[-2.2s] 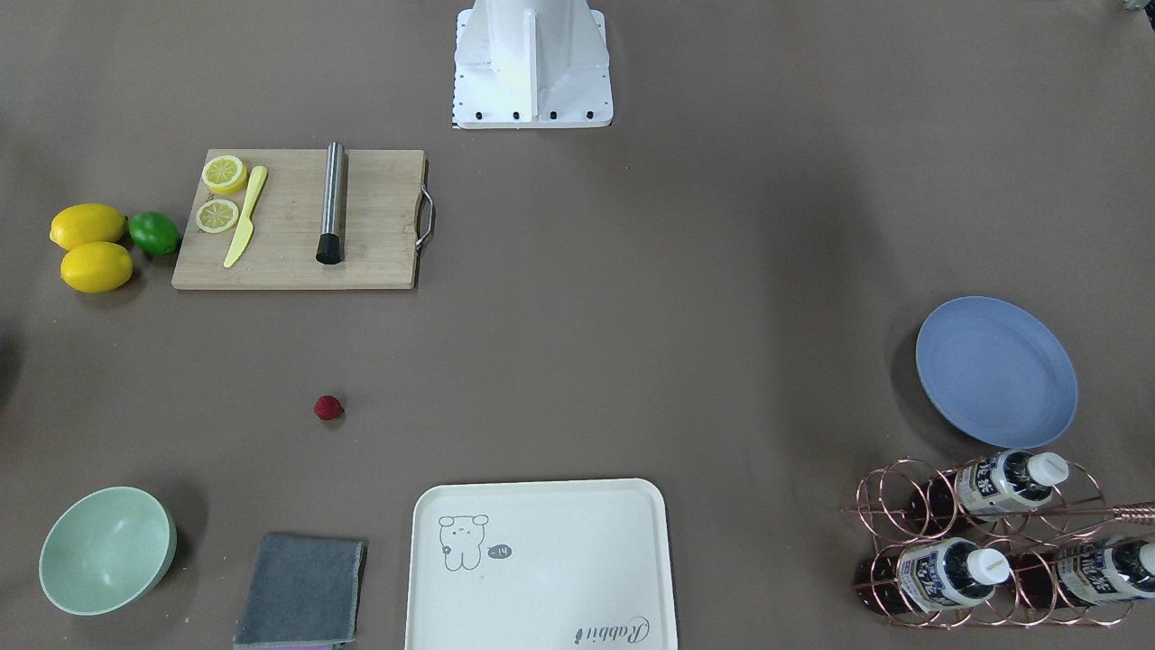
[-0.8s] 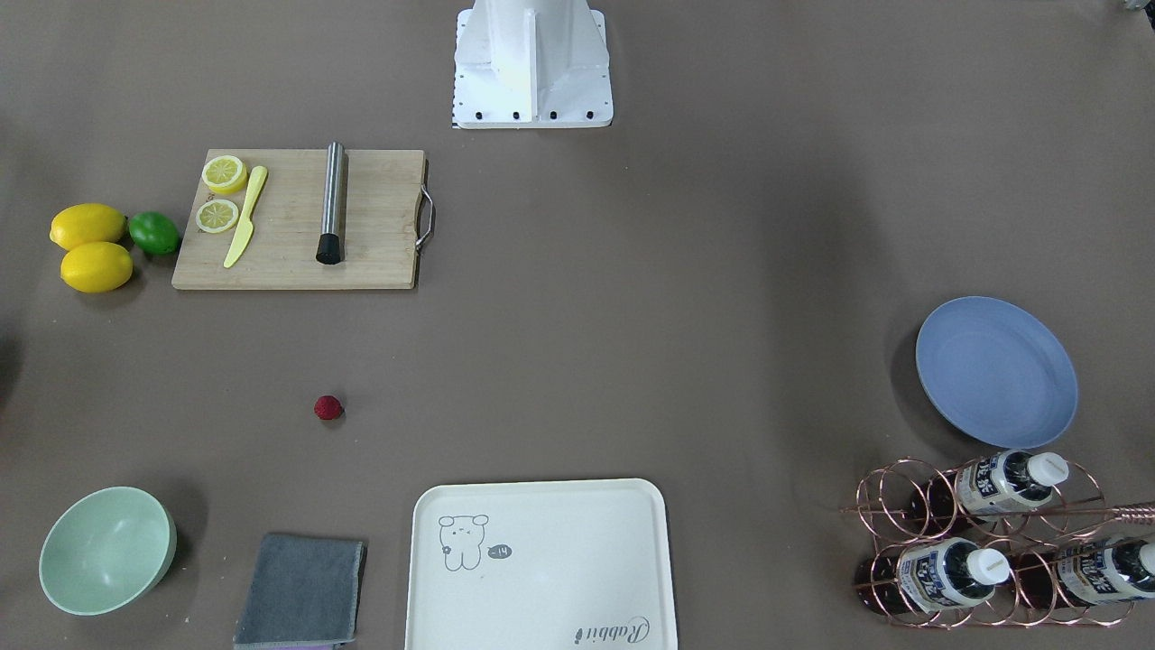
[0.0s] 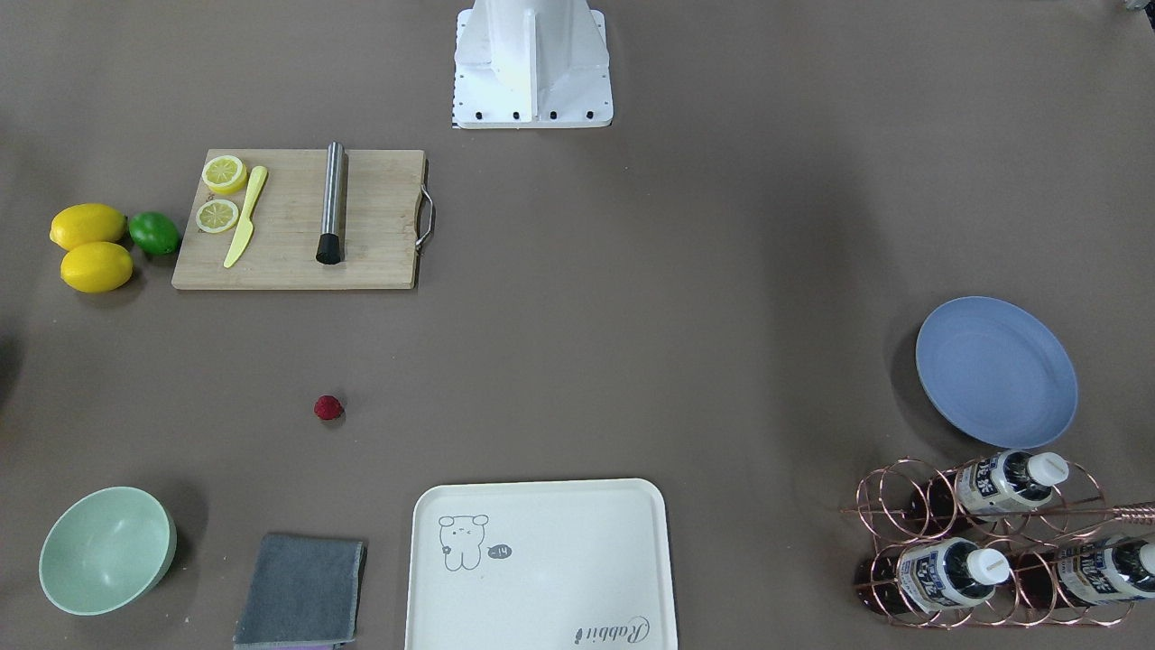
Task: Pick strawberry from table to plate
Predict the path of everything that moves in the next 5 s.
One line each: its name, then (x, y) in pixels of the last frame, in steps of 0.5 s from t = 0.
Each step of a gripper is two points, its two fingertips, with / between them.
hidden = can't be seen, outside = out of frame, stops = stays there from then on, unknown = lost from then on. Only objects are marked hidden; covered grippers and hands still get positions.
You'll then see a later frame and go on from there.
robot's left gripper: outside outside outside outside outside/(1137, 348) (1136, 371)/(1070, 356) (1109, 376)/(1045, 362) (1110, 379)/(1046, 366) (1112, 382)/(1050, 369) (1124, 378)/(1065, 364) (1131, 388)/(1070, 377)
robot's right gripper: outside outside outside outside (33, 342)/outside (96, 353)/(24, 353) (121, 357)/(49, 355) (134, 362)/(62, 360) stops

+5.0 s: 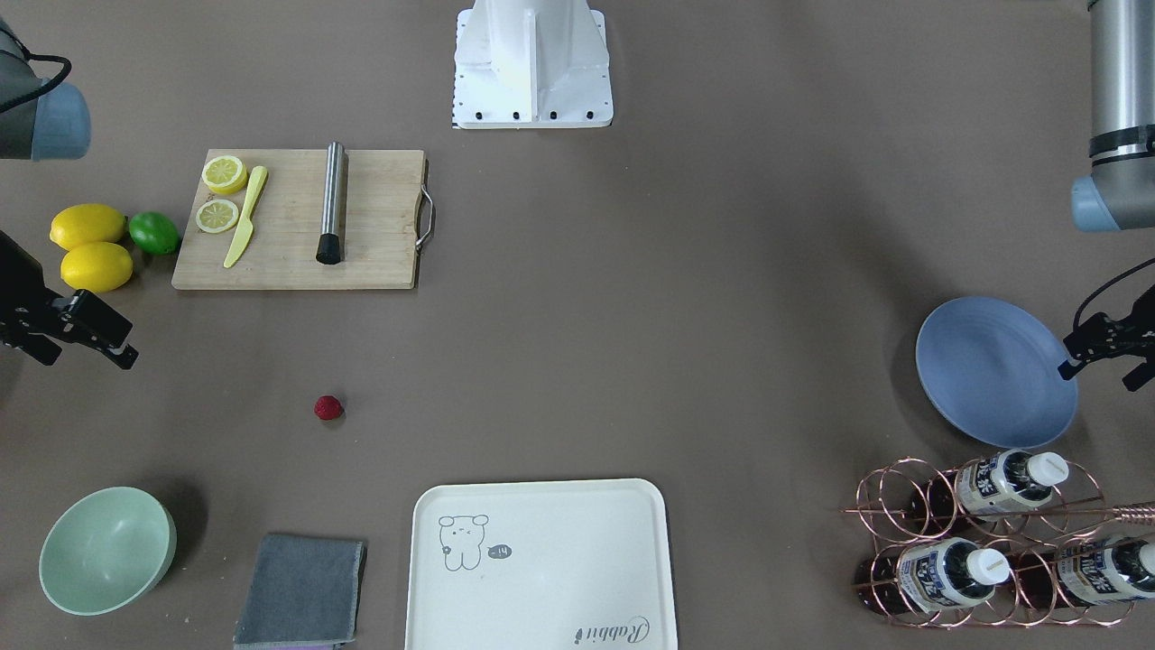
blue plate: (996, 372) (996, 372) (991, 369) (975, 359) (941, 349) (897, 339) (751, 319) (609, 298) (555, 269) (522, 256) (531, 273)
robot's left gripper: (1131, 388)/(1070, 377) (1098, 391)/(1038, 381) (1077, 384)/(1031, 376) (1046, 368)/(1040, 366) (1026, 346)/(1023, 346) (965, 333)/(963, 333) (800, 315)/(798, 315) (680, 283)/(677, 283) (613, 244)/(610, 244) (597, 244)/(595, 244) (612, 268)/(606, 268)
robot's right gripper: (129, 362)/(58, 358) (129, 362)/(58, 358) (126, 363)/(55, 359) (121, 356)/(50, 351) (117, 345)/(47, 339) (136, 341)/(66, 338) (174, 346)/(103, 345) (259, 354)/(189, 352) (315, 365)/(247, 361) (334, 361)/(268, 356) (341, 358)/(276, 352)

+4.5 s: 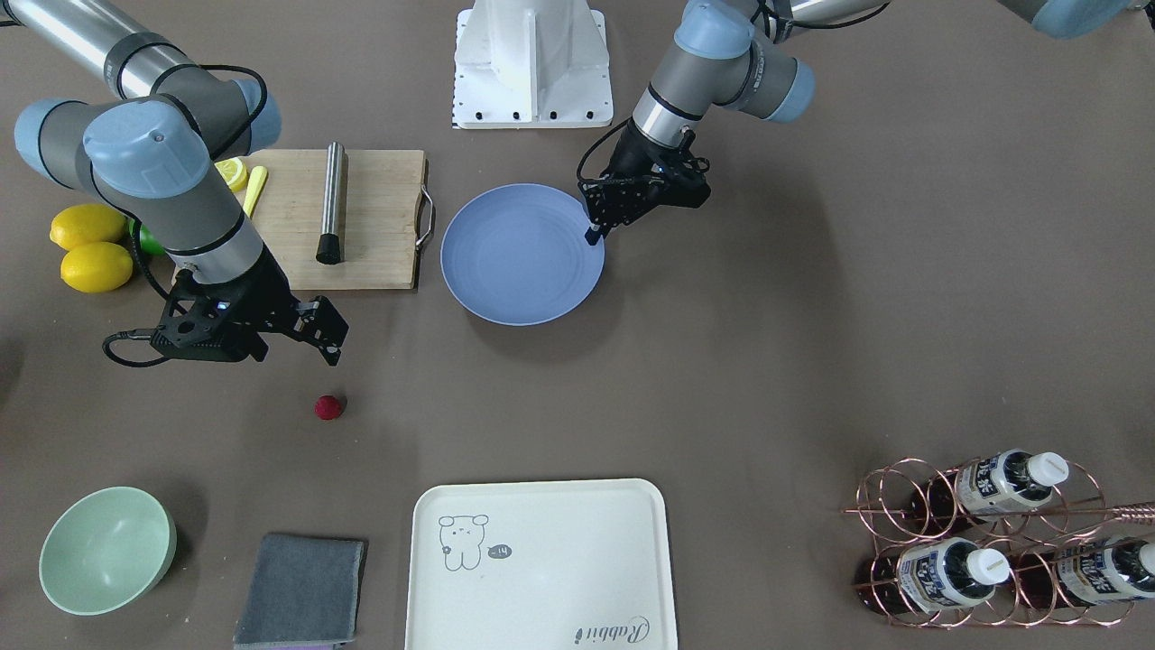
blue plate: (522, 255) (530, 271) (538, 287) stops
red strawberry: (328, 408) (328, 408) (328, 408) (328, 408) (328, 408) (326, 409) (333, 402) (399, 351) (465, 300) (504, 291) (541, 285)
robot's left gripper: (597, 242)/(594, 242) (609, 266)/(605, 266) (652, 286)/(612, 288) (675, 294)/(625, 295) (684, 299)/(634, 301) (695, 303)/(644, 306) (701, 307)/(650, 308) (775, 326)/(717, 320) (892, 340)/(830, 334) (986, 326)/(922, 318) (1008, 328)/(944, 320)
robot's right gripper: (333, 361)/(267, 357) (340, 358)/(275, 352) (353, 365)/(288, 360) (351, 393)/(285, 391) (354, 409)/(292, 408) (342, 408)/(320, 408) (335, 408)/(312, 408) (373, 370)/(350, 372) (472, 304)/(449, 306) (539, 254)/(517, 256) (552, 285)/(532, 287)

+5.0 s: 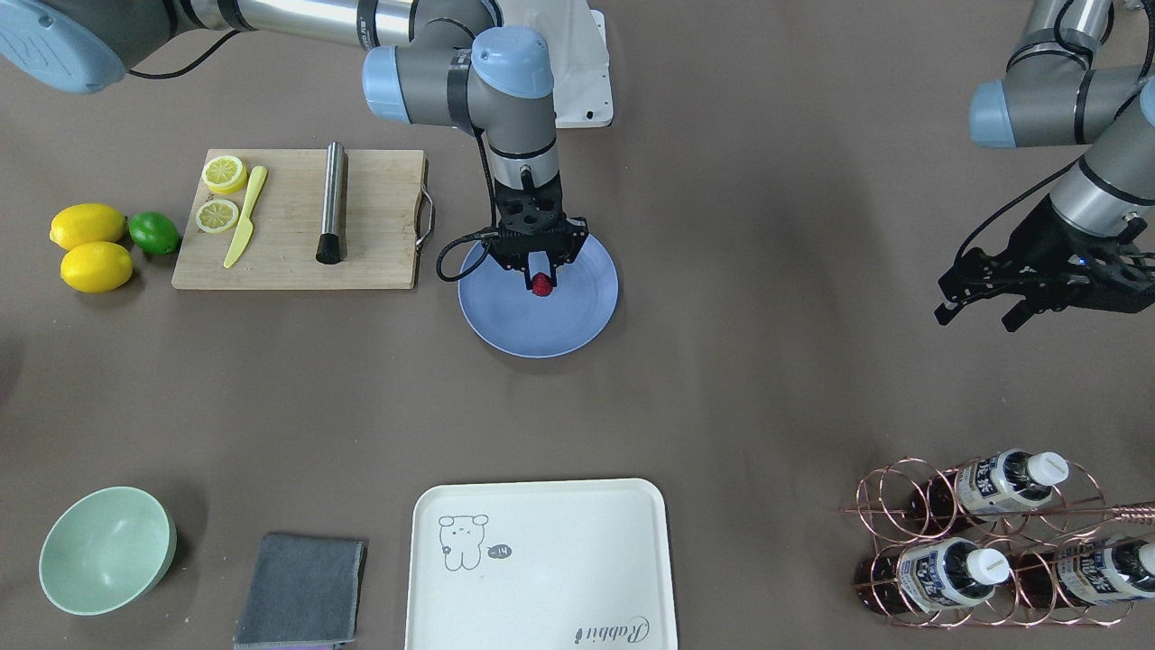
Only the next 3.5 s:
red strawberry: (541, 285) (553, 310) (563, 334) stops
robot's left gripper: (1008, 328)/(944, 321) (1007, 331)/(943, 323) (1008, 330)/(944, 323) (1034, 327)/(968, 318) outside/(1084, 289) outside outside outside
robot's right gripper: (552, 285)/(532, 287) (560, 289)/(515, 293) (536, 263)/(465, 267) (343, 282)/(261, 285) (107, 293)/(12, 297) outside outside outside

